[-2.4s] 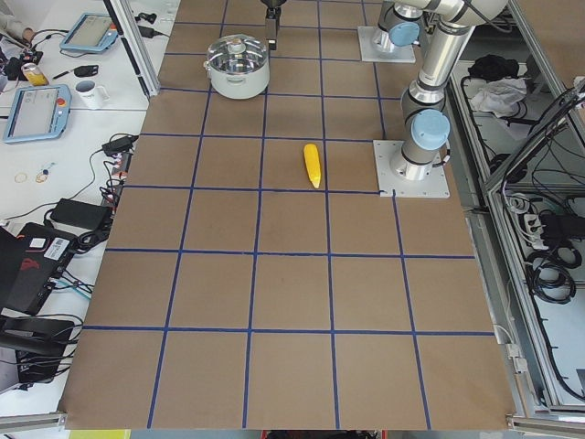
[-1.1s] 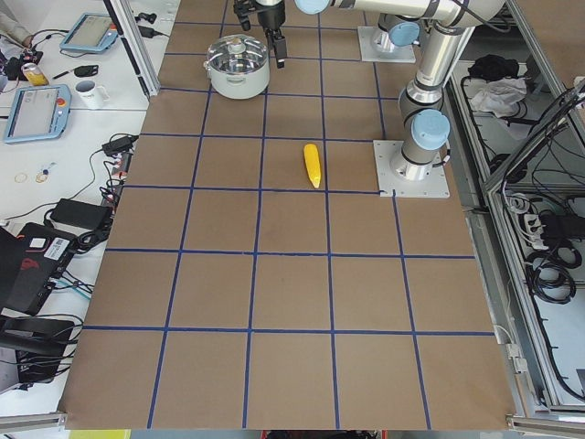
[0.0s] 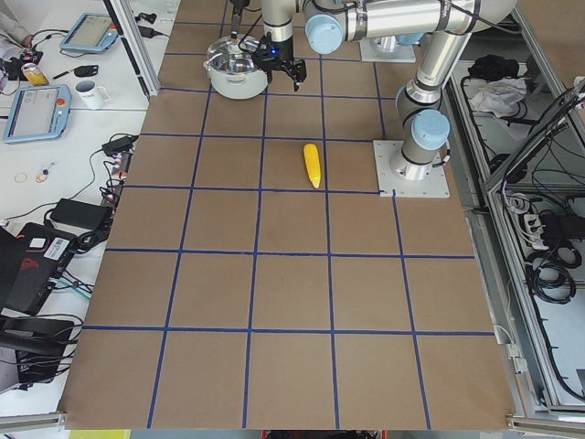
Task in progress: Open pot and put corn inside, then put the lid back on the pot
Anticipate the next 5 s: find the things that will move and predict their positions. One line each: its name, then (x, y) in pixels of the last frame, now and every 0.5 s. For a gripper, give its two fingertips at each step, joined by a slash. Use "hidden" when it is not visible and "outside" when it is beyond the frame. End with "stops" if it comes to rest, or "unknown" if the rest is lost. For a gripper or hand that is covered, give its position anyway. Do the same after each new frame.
yellow corn cob: (313, 165) (313, 165) (313, 165) (313, 165) (313, 165) (313, 165) (313, 165) (313, 165) (315, 165) (318, 165) (299, 145)
glass pot lid: (238, 53) (238, 53) (238, 49) (239, 41) (239, 34) (246, 24) (256, 12) (266, 0) stops
robot's left gripper: (296, 90)/(271, 83) (308, 103)/(282, 102) (316, 116)/(290, 118) (318, 133)/(294, 136) (321, 145)/(297, 150) (326, 150)/(303, 154) (323, 156)/(299, 158) (325, 159)/(303, 162) (324, 162)/(307, 165) (327, 163)/(316, 166) (309, 144)/(297, 146)
robot's right gripper: (234, 36)/(236, 23) (235, 50)/(238, 36) (235, 51)/(238, 41) (236, 50)/(237, 43) (234, 38)/(235, 31) (247, 14)/(248, 6) outside outside stops

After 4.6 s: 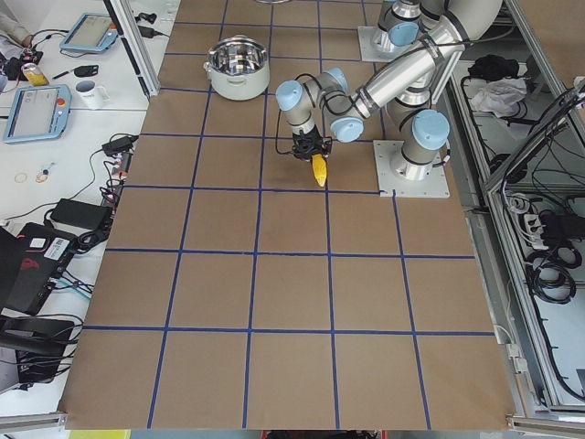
yellow corn cob: (318, 166) (293, 139) (264, 103) (237, 69) (235, 61) (232, 52) stops
robot's left gripper: (326, 162)/(315, 164) (303, 138)/(292, 139) (277, 103)/(267, 103) (244, 70)/(235, 70) (236, 51)/(227, 50) (236, 48)/(227, 47) (236, 46)/(228, 45) stops

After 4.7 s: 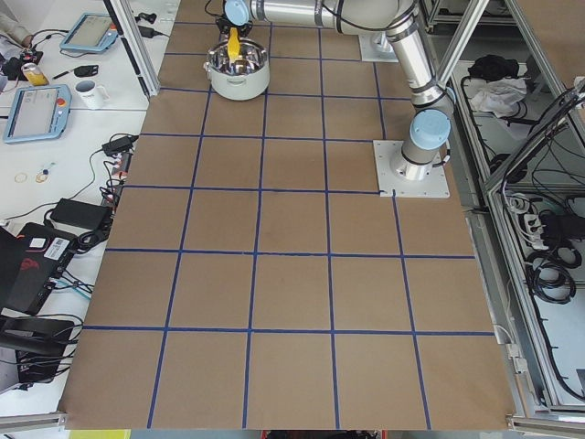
yellow corn cob: (233, 45) (235, 55) (236, 63) (235, 65) stops
glass pot lid: hidden hidden hidden hidden hidden (251, 14) (244, 34) (238, 51) stops
robot's left gripper: (237, 43)/(229, 42) (238, 45)/(230, 44) (244, 48)/(223, 45) (247, 39)/(224, 35) (254, 34)/(231, 29) (264, 55)/(240, 50) (271, 60)/(249, 49) (271, 63)/(251, 48) (271, 66)/(253, 51) (264, 65)/(261, 47) (263, 65)/(267, 46)
robot's right gripper: outside outside outside outside outside (244, 14)/(245, 8) (237, 39)/(239, 32) (237, 46)/(239, 39) stops

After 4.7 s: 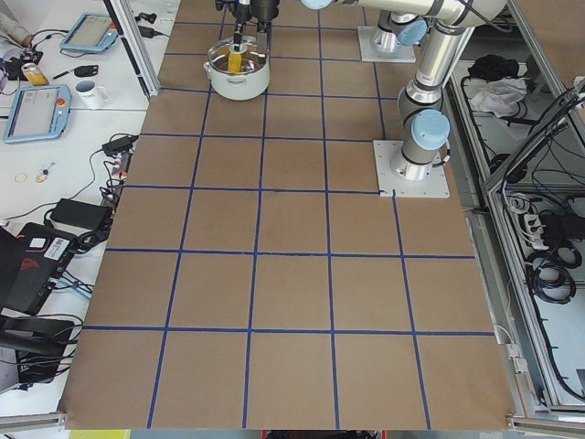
robot's left gripper: (263, 64)/(264, 46) (264, 68)/(267, 49) (266, 70)/(268, 51) (271, 73)/(270, 56) (273, 70)/(270, 52) stops
robot's right gripper: (237, 50)/(239, 43) (236, 50)/(238, 43) (235, 51)/(237, 44) (235, 52)/(237, 44) (234, 48)/(239, 35) (249, 14)/(253, 1) outside outside stops

